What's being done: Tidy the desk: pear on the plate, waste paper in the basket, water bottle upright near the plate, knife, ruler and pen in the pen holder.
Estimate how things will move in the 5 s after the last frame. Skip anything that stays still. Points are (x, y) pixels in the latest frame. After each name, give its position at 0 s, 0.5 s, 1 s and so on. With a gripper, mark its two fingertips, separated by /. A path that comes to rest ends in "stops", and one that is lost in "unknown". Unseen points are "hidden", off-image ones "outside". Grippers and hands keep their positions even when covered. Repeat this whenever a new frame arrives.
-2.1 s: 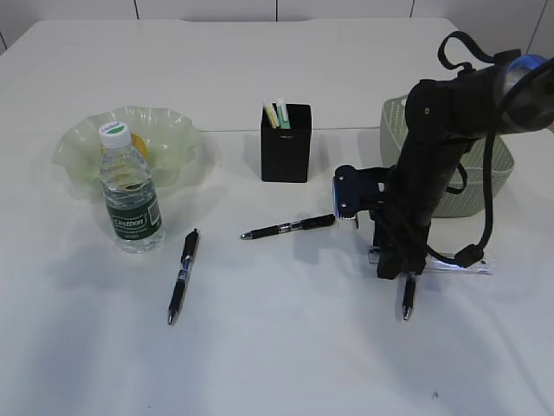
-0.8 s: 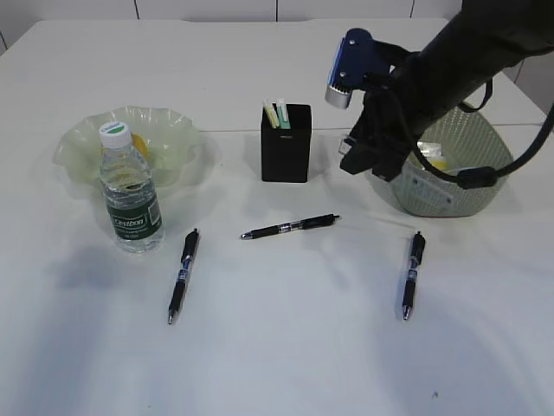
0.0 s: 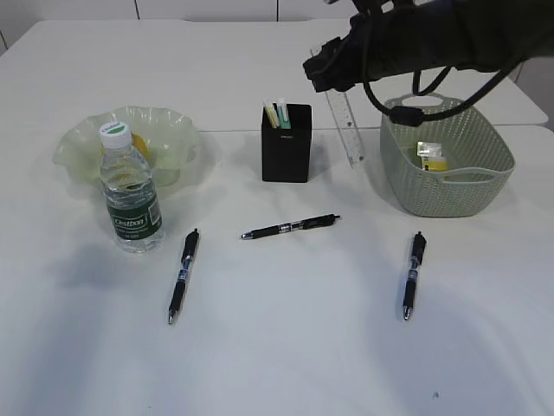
clear plastic ruler: (338, 106) (307, 73) (290, 64) (284, 76) (282, 113) (281, 127) stops
robot's right gripper: (318, 72)/(333, 63) (296, 39)/(311, 33) (281, 30)/(296, 25) (275, 42)/(289, 37) (271, 62)/(289, 55) (270, 48)/(290, 46) (277, 74)/(296, 71) (350, 15)/(377, 9) (417, 75)/(450, 67) (424, 186)/(458, 179) (398, 219)/(430, 217)

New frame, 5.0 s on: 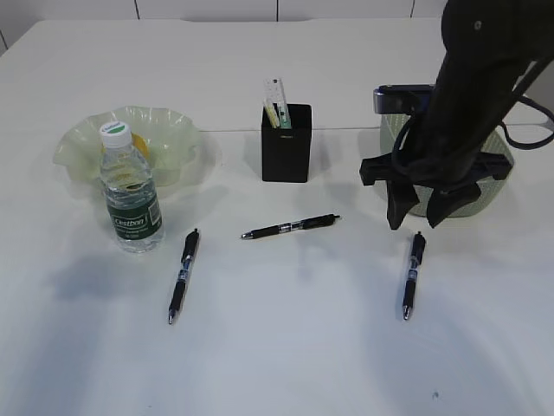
robot's right gripper: (398, 219)/(430, 217) (406, 225)/(438, 229) (401, 238)/(437, 243) (406, 235)/(442, 240) (404, 234)/(439, 241) (394, 238)/(430, 248) (397, 235)/(433, 244) (394, 231)/(430, 239) (389, 242)/(424, 252) (386, 250)/(420, 260) (386, 259)/(420, 270)

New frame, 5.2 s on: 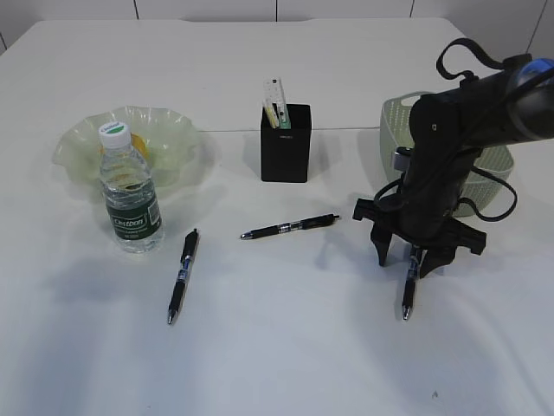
black pen: (414, 276) (413, 275) (403, 272) (416, 254) (409, 180) (371, 87) (344, 38) (307, 43) (295, 75) (287, 117) (280, 128)
robot's right gripper: (386, 259)/(420, 270) (389, 264)/(419, 273) (402, 269)/(408, 271) (413, 262)/(419, 262) (407, 177)/(413, 178) (373, 81)/(378, 81) (348, 39)/(353, 38) (310, 47)/(315, 46) (296, 74)/(300, 73) (292, 90)/(302, 86) (292, 81)/(312, 74)

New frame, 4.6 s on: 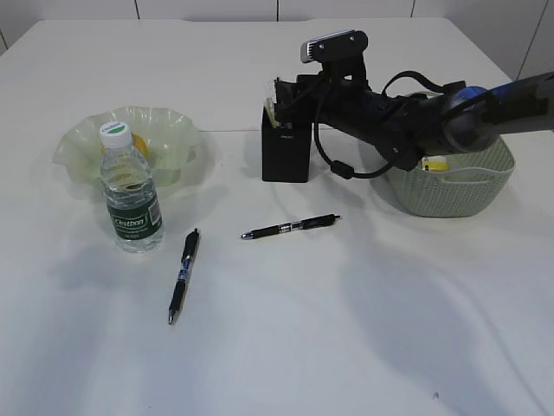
robot's left gripper: outside outside outside outside outside outside outside outside outside outside outside/(38, 227)
robot's right gripper: (289, 90)/(305, 85) (295, 69)/(316, 63) (280, 17)/(303, 16) (279, 4)/(302, 5) (279, 1)/(302, 3) outside/(302, 2) (297, 10)/(319, 16) (302, 78)/(324, 84) (308, 124)/(329, 130) (309, 136)/(330, 141) (321, 122)/(343, 128)

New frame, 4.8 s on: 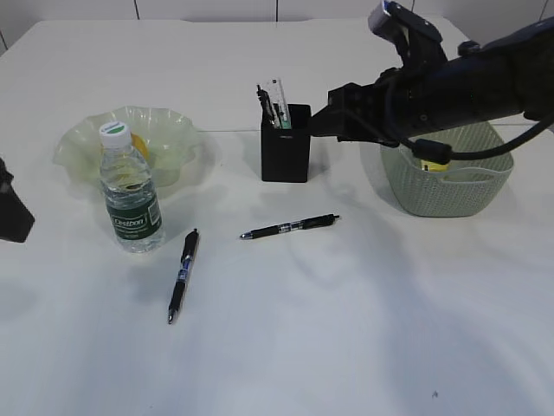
robot's left gripper: outside/(13, 227) (4, 229)/(56, 233) (106, 250)/(152, 256) (170, 252)/(210, 255) (171, 274)/(211, 277) (168, 292)/(207, 296) (168, 297)/(207, 301) (176, 298)/(215, 301) (178, 305)/(214, 307) (190, 309)/(197, 309) (187, 310)/(192, 311)

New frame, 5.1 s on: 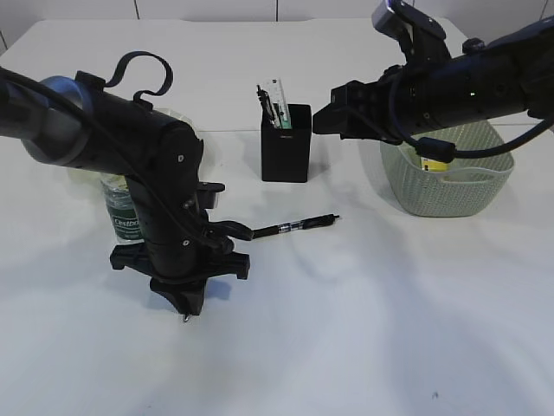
black pen: (193, 275) (194, 252) (201, 226) (224, 190) (250, 162) (293, 164) (307, 155) (317, 150) (322, 151) (325, 151) (327, 152)
robot's left gripper: (186, 311)/(191, 311) (183, 295)/(188, 295) (180, 259)/(185, 260) (206, 228)/(211, 229) (235, 201)/(240, 202) (274, 209)/(279, 210) (298, 196)/(303, 196) (311, 193)/(317, 193) (315, 194)/(321, 194) (316, 194)/(323, 194) (304, 193)/(332, 192)
robot's right gripper: (321, 122)/(343, 128) (321, 122)/(343, 128) (318, 124)/(339, 130) (319, 100)/(341, 108) (313, 93)/(334, 104) (310, 94)/(331, 107) (308, 95)/(329, 108) (308, 95)/(328, 108) (314, 100)/(321, 104) stops

